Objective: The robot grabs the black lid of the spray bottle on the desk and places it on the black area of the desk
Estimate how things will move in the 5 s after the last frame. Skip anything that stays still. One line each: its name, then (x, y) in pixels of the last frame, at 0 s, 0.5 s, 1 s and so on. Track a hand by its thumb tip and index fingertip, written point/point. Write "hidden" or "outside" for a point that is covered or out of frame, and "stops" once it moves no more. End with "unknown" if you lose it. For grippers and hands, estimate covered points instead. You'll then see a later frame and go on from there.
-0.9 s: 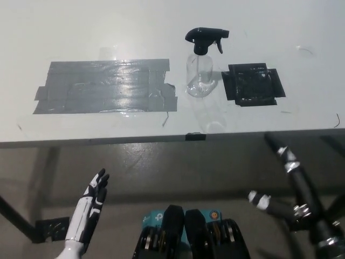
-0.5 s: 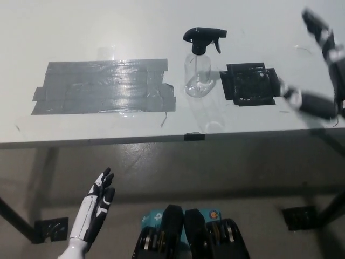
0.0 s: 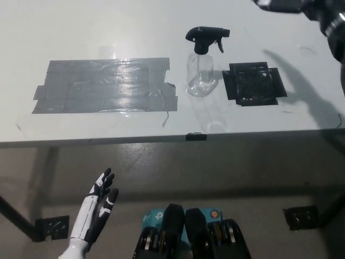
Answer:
black spray lid with dip tube: (205, 42) (205, 42) (205, 42) (205, 41) (205, 40) (208, 31) (211, 18) hidden (286, 26) (262, 67) (250, 78)
left robot hand: (115, 189)/(109, 169) (128, 190)/(113, 167) (131, 187)/(116, 161) (131, 185)/(119, 159) (128, 185)/(120, 158) (124, 181)/(121, 154) (123, 178)/(122, 151) (123, 180)/(122, 153) (122, 180)/(122, 153) (122, 179)/(121, 152) (123, 174)/(121, 146)
right robot hand: (250, 0)/(264, 0) (209, 23)/(223, 1) (203, 44)/(193, 9) (204, 59)/(197, 25) (205, 62)/(200, 28) (211, 41)/(207, 17) (214, 24)/(213, 5) outside (291, 26)/(286, 12) (259, 65)/(273, 46) (245, 53)/(262, 35)

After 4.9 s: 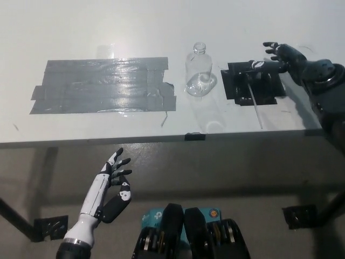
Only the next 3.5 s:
left robot hand: (122, 176)/(121, 149) (130, 162)/(122, 135) (136, 158)/(123, 134) (136, 159)/(123, 137) (130, 170)/(116, 147) (129, 180)/(113, 155) (128, 184)/(112, 159) (126, 186)/(111, 160)
right robot hand: (245, 66)/(264, 44) (243, 1)/(256, 0) (225, 64)/(244, 23) (225, 126)/(246, 73) (234, 172)/(252, 124) (234, 194)/(247, 148) (228, 201)/(241, 156) (225, 204)/(236, 158)

